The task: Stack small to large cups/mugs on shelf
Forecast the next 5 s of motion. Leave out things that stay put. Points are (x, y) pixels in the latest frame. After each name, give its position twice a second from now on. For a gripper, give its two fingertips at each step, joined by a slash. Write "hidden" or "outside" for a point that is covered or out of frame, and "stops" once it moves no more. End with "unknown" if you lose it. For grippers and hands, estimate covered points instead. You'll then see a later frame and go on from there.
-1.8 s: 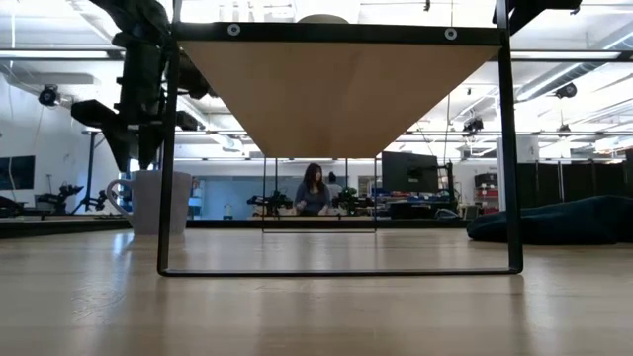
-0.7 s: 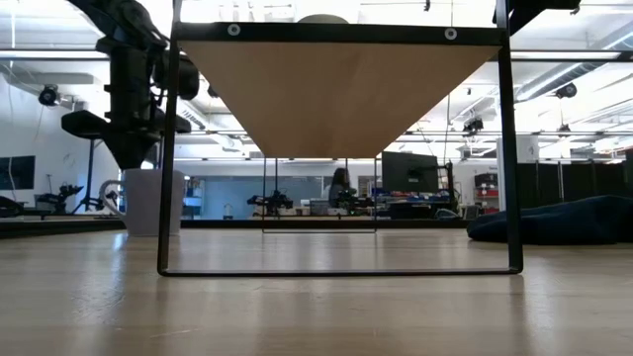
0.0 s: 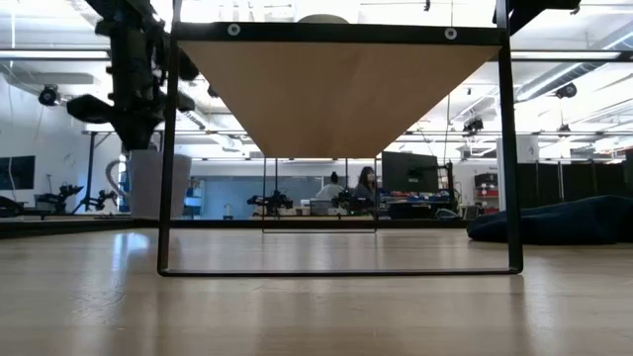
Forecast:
pale lavender mug: (154, 185) (172, 125) (190, 65) (218, 26) (268, 23) (289, 25) (303, 27) (317, 29) (322, 31) stops
robot's left gripper: (156, 169)/(156, 169) (156, 109)/(156, 109) (185, 69)/(185, 69) (214, 34)/(214, 34) (246, 31)/(246, 31) (280, 29)/(280, 29) (290, 43)/(290, 43) (291, 44)/(295, 41) (293, 37)/(300, 31) (236, 32)/(243, 28) (195, 51)/(200, 45)
robot's right gripper: (495, 28)/(505, 37) (493, 31)/(504, 39) (489, 42)/(500, 48) (490, 42)/(500, 48) (490, 42)/(500, 48) (497, 36)/(506, 41) (497, 36)/(505, 41) (496, 36)/(505, 41) (497, 36)/(505, 41) (518, 18)/(524, 31) (631, 20)/outside

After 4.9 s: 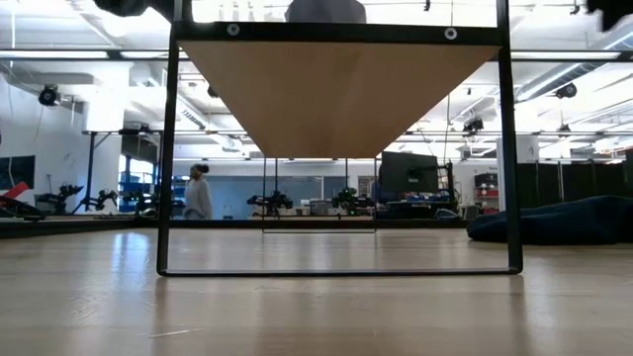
robot's left gripper: (199, 49)/(203, 44) (195, 47)/(196, 39) (192, 59)/(193, 51) (187, 35)/(187, 25) outside outside outside outside outside stops
robot's right gripper: (594, 19)/(608, 32) outside outside (626, 22)/(631, 32) outside outside outside outside outside outside outside

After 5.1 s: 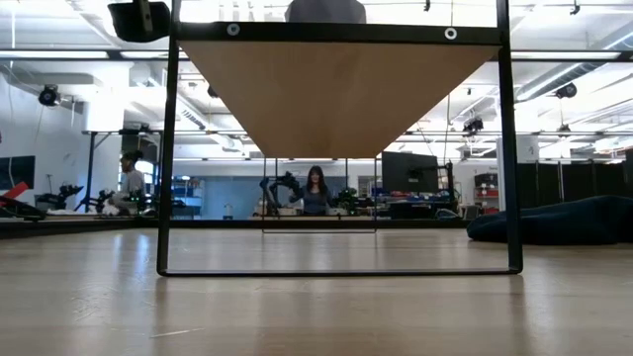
robot's left gripper: outside outside outside outside outside outside outside (213, 24)/(213, 12) (211, 1)/outside (207, 3)/outside (190, 15)/(189, 4)

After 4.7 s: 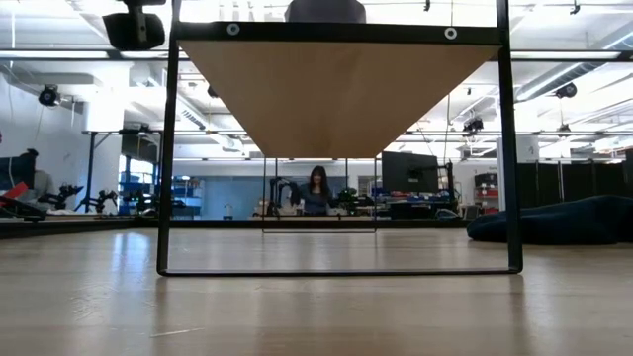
dark blue glazed mug: hidden hidden (344, 1) (335, 2) (334, 4) (338, 6) (332, 7) stops
robot's left gripper: (204, 7)/outside (184, 17)/(183, 6) (177, 17)/(176, 6) (167, 25)/(166, 14) (165, 28)/(164, 18) (166, 29)/(165, 19) (164, 27)/(163, 17) (165, 28)/(164, 18) (177, 8)/outside outside outside
robot's right gripper: outside outside outside (382, 2)/(382, 2) (390, 13)/(391, 14) (397, 27)/(397, 28) (383, 30)/(385, 32) (368, 21)/(380, 32) outside outside outside

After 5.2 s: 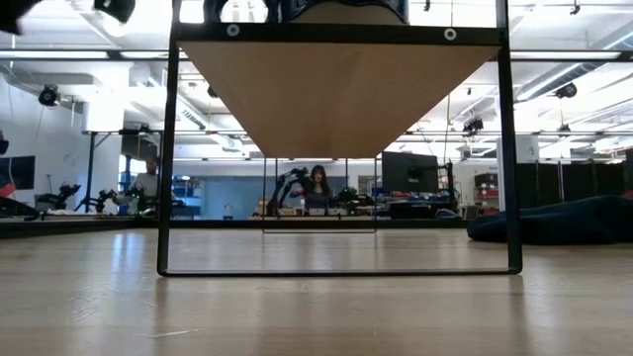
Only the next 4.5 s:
robot's left gripper: outside outside (119, 53)/(109, 43) (112, 75)/(102, 65) (113, 119)/(106, 109) (114, 125)/(107, 115) stops
robot's right gripper: outside outside (467, 16)/(463, 26) (488, 59)/(484, 67) (495, 121)/(493, 127) stops

